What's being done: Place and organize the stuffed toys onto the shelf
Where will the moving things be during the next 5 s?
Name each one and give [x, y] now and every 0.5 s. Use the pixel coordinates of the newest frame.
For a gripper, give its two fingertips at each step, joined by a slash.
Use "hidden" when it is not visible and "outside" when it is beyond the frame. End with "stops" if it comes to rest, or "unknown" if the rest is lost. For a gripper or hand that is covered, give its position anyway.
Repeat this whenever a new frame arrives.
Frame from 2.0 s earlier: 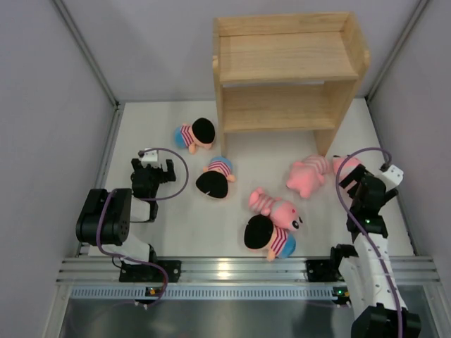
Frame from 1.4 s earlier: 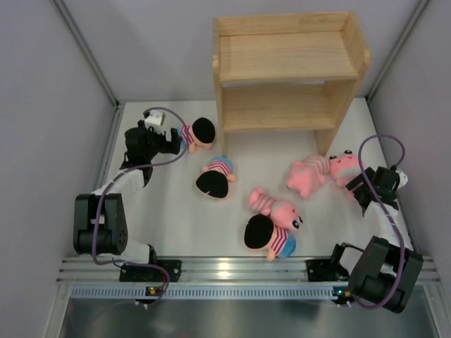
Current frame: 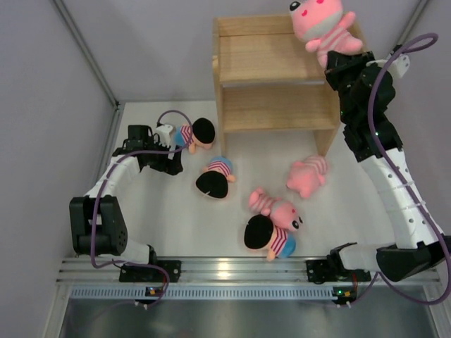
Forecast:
pink striped plush: [324, 28] [329, 24] [321, 38] stops
pink striped plush: [276, 210] [276, 210] [276, 210] [276, 210] [276, 210] [276, 208] [273, 190] [260, 146] [257, 135] [253, 130] [251, 121]
robot's left gripper: [164, 163]/[182, 170] [164, 163]/[182, 170] [164, 163]/[182, 170] [164, 165]/[182, 172] [190, 177]/[202, 190] [196, 180]/[207, 196] [211, 164]/[219, 184] [211, 113]/[226, 135] [215, 115]/[222, 143] [220, 113]/[222, 146] [229, 128]/[229, 134]
robot's right gripper: [332, 52]/[332, 53] [327, 48]/[328, 54] [319, 47]/[329, 63] [296, 122]/[319, 120] [273, 194]/[292, 186] [280, 206]/[289, 205] [278, 179]/[278, 178] [270, 144]/[270, 144] [269, 138]/[269, 137] [263, 120]/[263, 119] [261, 121]/[261, 120]

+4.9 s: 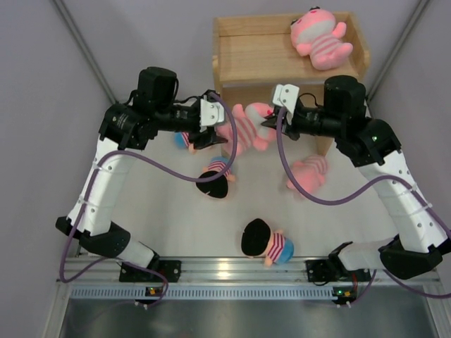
pink striped plush: [250, 127] [255, 96] [248, 39] [246, 36] [241, 38] [241, 45] stops
pink striped plush: [307, 175] [307, 175] [307, 175] [307, 175] [307, 175] [307, 175] [300, 175] [276, 159] [258, 172] [257, 168] [262, 168]
robot's left gripper: [227, 118]/[228, 141] [230, 117]/[230, 117] [231, 48]/[232, 48] [236, 53]/[237, 53] [229, 54]/[229, 54] [221, 54]/[239, 66] [208, 55]/[232, 80] [220, 133]/[223, 164] [236, 145]/[233, 177] [245, 158]/[241, 176] [251, 164]/[251, 164]
robot's right gripper: [261, 122]/[262, 121] [269, 121]/[284, 93] [294, 138]/[319, 117] [293, 157]/[320, 145] [298, 173]/[323, 166] [295, 177]/[319, 171] [301, 179]/[302, 179] [278, 165]/[278, 165] [263, 175]/[264, 175] [259, 166]/[260, 165] [269, 161]/[280, 139]

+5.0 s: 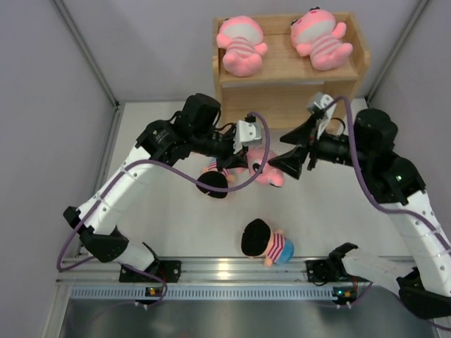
pink striped plush: [262, 168] [265, 120] [270, 117] [271, 115] [286, 71] [292, 36] [286, 35] [283, 41] stops
robot's left gripper: [251, 164]/[251, 164] [255, 130]/[255, 131] [260, 127]/[260, 127] [261, 126]/[262, 127] [256, 109]/[261, 126] [230, 81]/[246, 103] [226, 92]/[243, 112] [225, 91]/[242, 112] [224, 92]/[241, 113] [221, 94]/[238, 115] [221, 95]/[239, 116]
robot's right gripper: [269, 161]/[280, 139] [287, 174]/[304, 150] [274, 148]/[292, 126] [274, 135]/[283, 123] [283, 105]/[284, 104] [290, 62]/[291, 62] [288, 74]/[293, 74] [289, 69]/[299, 69] [294, 57]/[310, 57] [338, 43]/[366, 43] [330, 49]/[340, 49]

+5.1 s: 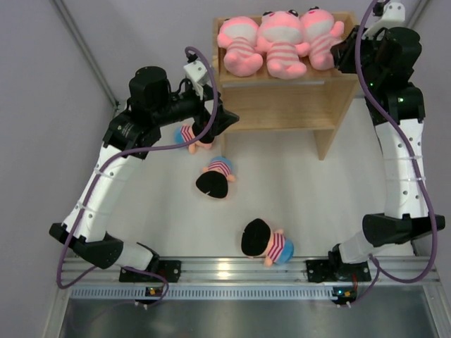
pink striped plush: [319, 37] [335, 41] stops
black-haired boy doll: [266, 242] [266, 242] [266, 242] [266, 242] [267, 241] [268, 232] [262, 180] [259, 180] [257, 178] [289, 144] [302, 113]
robot's left gripper: [221, 95]/[239, 117] [222, 96]/[239, 118] [216, 110]/[233, 133] [239, 197]/[235, 224] [254, 229]/[242, 252] [253, 227]/[253, 228] [242, 180]/[242, 180] [241, 185]/[241, 185] [237, 167]/[239, 184] [209, 132]/[223, 156] [207, 133]/[222, 157]
robot's right gripper: [333, 48]/[338, 48] [352, 50]/[354, 50] [347, 58]/[374, 63] [339, 117]/[367, 114] [318, 136]/[342, 128] [314, 143]/[337, 134] [289, 182]/[301, 156] [278, 187]/[282, 158] [273, 173]/[274, 171] [302, 152]/[303, 152] [310, 127]/[311, 128]

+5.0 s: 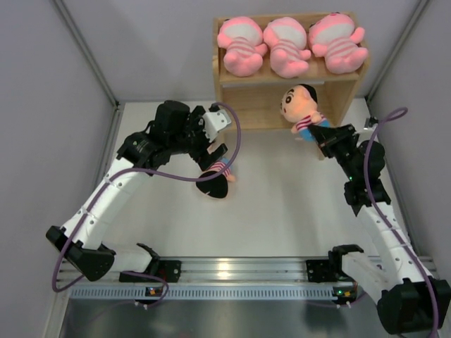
black-haired boy doll: [303, 111] [305, 106] [305, 104] [307, 102] [309, 102] [312, 102] stops
black-haired boy doll: [216, 178] [216, 178] [216, 178] [216, 178] [219, 178] [222, 179] [227, 179] [241, 180] [249, 190] stops
robot's left gripper: [207, 133]/[221, 157] [207, 134]/[221, 159] [209, 135]/[222, 159] [211, 136]/[223, 161] [205, 163]/[214, 185] [203, 179]/[206, 201] [211, 191]/[211, 191] [225, 189]/[225, 189] [229, 204]/[229, 204] stops
robot's right gripper: [311, 126]/[311, 127] [310, 117]/[312, 124] [312, 107]/[316, 119] [315, 106]/[322, 122] [312, 113]/[320, 125] [310, 115]/[322, 126] [307, 125]/[322, 132] [299, 135]/[317, 131] [286, 186]/[294, 156] [268, 183]/[267, 154] [258, 190]/[257, 181]

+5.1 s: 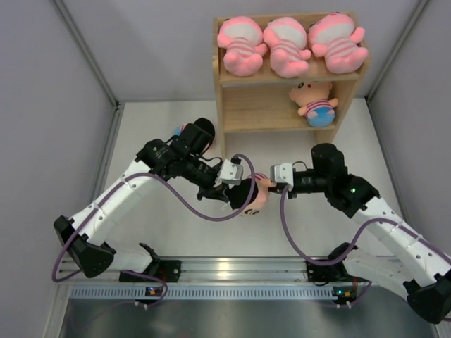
black-haired boy doll: [251, 193] [256, 178] [265, 158] [268, 143] [266, 142] [264, 144] [260, 143] [260, 143] [260, 143] [263, 137] [273, 129]
robot's left gripper: [231, 201]/[231, 201] [228, 163]/[230, 186] [220, 145]/[229, 173] [228, 150]/[237, 175] [247, 141]/[257, 164] [255, 148]/[255, 149] [246, 147]/[248, 148] [246, 146]/[247, 148] [248, 148]/[249, 150] [247, 145]/[249, 147] [229, 133]/[243, 153]
robot's right gripper: [260, 188]/[260, 186] [263, 179]/[264, 177] [277, 166]/[279, 166] [270, 159]/[272, 160] [266, 159]/[267, 159] [259, 164]/[263, 163] [278, 181]/[291, 158] [259, 192]/[257, 174] [264, 175]/[258, 162] [262, 157]/[262, 156] [273, 147]/[273, 146]

